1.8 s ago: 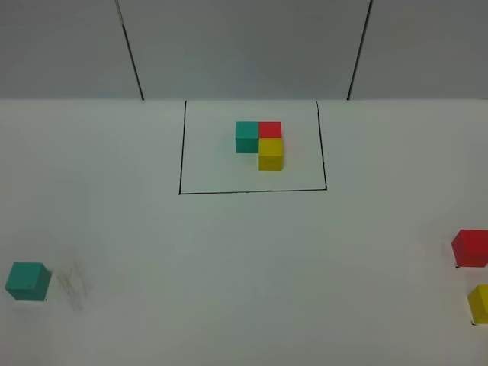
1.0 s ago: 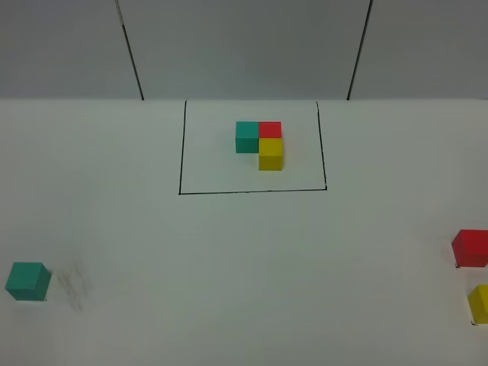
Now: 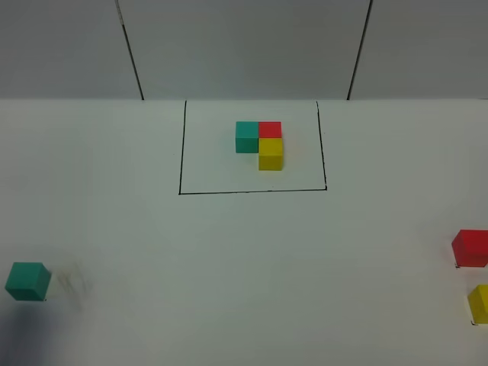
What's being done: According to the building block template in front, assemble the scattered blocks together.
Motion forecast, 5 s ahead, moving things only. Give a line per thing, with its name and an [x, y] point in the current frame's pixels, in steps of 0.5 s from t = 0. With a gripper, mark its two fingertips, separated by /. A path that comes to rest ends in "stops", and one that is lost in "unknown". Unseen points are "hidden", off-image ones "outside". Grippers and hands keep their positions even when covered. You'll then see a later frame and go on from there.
green cube: [28, 281] [28, 281] [28, 281] [28, 281] [27, 281] [24, 282] [122, 252] [199, 232] [220, 242] [230, 250] [230, 252]
left gripper: outside [5, 255]/[0, 255] [22, 264]/[0, 264] [38, 276]/[0, 276] [43, 281]/[0, 281] [37, 282]/[4, 279] [125, 263]/[115, 247] [199, 248]/[201, 223] [222, 255]/[224, 231] [233, 263]/[234, 239] [233, 266]/[235, 240]

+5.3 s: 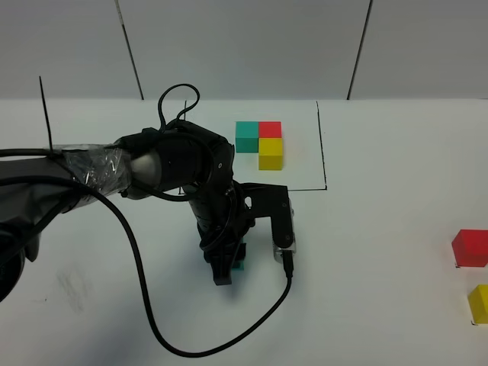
left gripper: [233, 268]/[236, 239] [230, 238]/[244, 221] [131, 154]/[151, 120] [52, 91]/[76, 43] outside outside outside outside outside outside outside

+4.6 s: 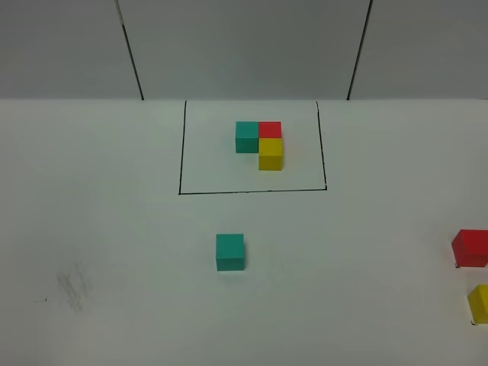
red cube: [472, 248] [472, 248] [472, 248] [472, 248] [472, 248] [472, 248] [472, 248] [473, 251] [430, 231] [371, 216] [314, 232]
right gripper: outside outside outside outside outside [448, 240]/[486, 234] [443, 249]/[486, 243] [454, 253]/[486, 246] [423, 238]/[444, 223] [370, 227]/[380, 205] [315, 247]/[313, 221]

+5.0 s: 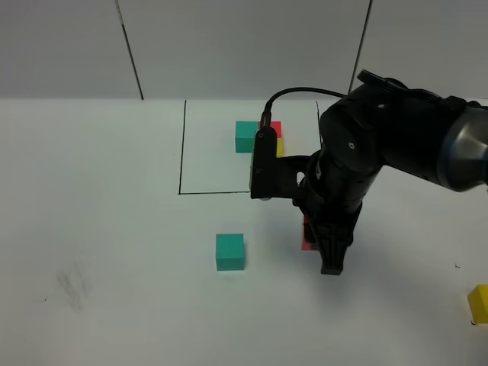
red cube: [316, 232] [297, 235] [279, 238] [264, 239] [257, 241] [254, 247] [254, 252] [258, 251] [264, 247] stops
right gripper: [316, 246]/[315, 221] [298, 249]/[296, 224] [280, 252]/[277, 227] [266, 254]/[263, 229] [259, 255]/[257, 231] [257, 260]/[254, 236] [256, 266]/[254, 241] [259, 265]/[258, 240] [264, 262]/[262, 236] [268, 263]/[263, 229] [334, 229]/[383, 199]

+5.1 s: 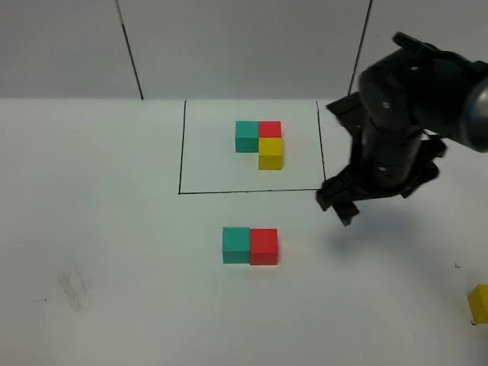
yellow cube: [486, 304] [486, 304] [486, 304] [486, 304] [486, 304] [486, 305] [483, 293] [426, 283] [353, 301] [325, 314] [311, 310]
right gripper: [347, 223]/[407, 194] [421, 259]/[460, 246] [464, 283]/[486, 278] [465, 295]/[486, 290] [460, 305]/[486, 300] [468, 308]/[486, 303] [470, 296]/[486, 291] [412, 287]/[440, 280] [338, 307]/[371, 299] [310, 318]/[344, 312] [293, 311]/[330, 311]

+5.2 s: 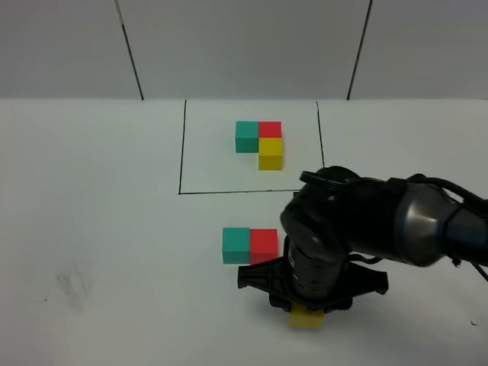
yellow cube: [307, 308] [269, 296] [257, 282] [259, 281] [261, 277] [261, 271] [261, 267] [261, 264] stops
right gripper: [287, 308]/[326, 310] [250, 298]/[288, 297] [239, 284]/[276, 284] [241, 284]/[278, 284] [243, 281]/[279, 279] [244, 275]/[280, 273] [244, 272]/[280, 269] [243, 268]/[279, 265] [243, 265]/[279, 262] stops

